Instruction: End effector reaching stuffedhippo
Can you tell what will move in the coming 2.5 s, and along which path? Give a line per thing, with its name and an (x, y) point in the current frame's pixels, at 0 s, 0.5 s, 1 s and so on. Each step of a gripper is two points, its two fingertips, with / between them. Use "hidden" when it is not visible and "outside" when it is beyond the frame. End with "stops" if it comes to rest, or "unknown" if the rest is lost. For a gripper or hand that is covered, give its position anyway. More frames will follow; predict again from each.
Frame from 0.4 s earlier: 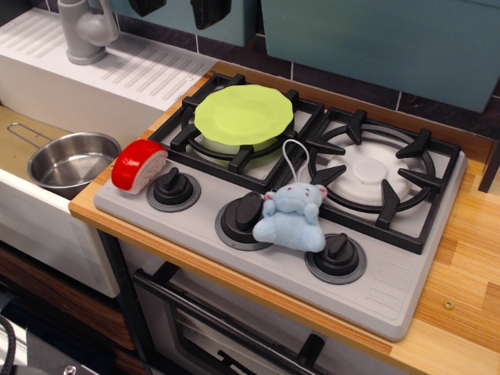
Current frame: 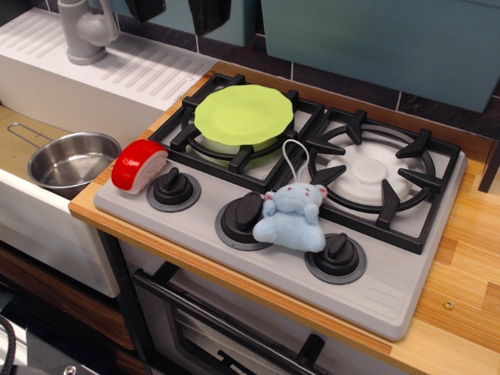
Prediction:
black robot gripper: (146, 19)/(209, 32) (211, 102)/(282, 121) (243, 175)/(316, 198) (249, 190)/(318, 212) (256, 206)/(320, 225) (261, 218)/(322, 236)

